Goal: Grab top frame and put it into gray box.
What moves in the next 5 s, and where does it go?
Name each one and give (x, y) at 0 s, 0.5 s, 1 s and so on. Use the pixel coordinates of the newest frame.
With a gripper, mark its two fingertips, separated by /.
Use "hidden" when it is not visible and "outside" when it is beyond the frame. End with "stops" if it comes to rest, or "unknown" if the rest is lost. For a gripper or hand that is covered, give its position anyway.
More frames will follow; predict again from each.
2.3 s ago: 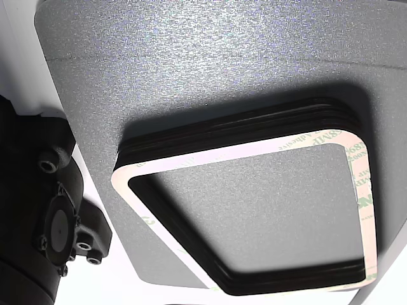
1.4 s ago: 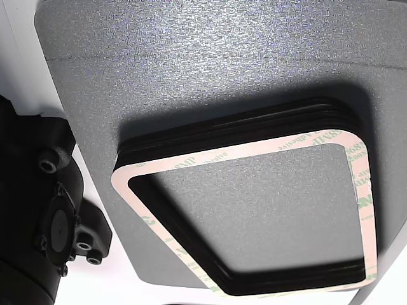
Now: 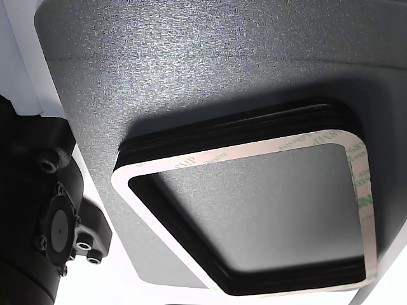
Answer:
black frame with adhesive backing: (261, 212) (261, 212) (261, 212) (261, 212) (261, 212) (261, 212) (261, 212) (259, 213) (257, 214) (275, 248) (305, 304)
black robot gripper: outside outside (300, 286)/(378, 285) (311, 254)/(386, 253) (322, 221)/(393, 220) (335, 195)/(401, 197) (334, 190)/(388, 193) (335, 187)/(379, 190) (337, 182)/(374, 188) outside outside

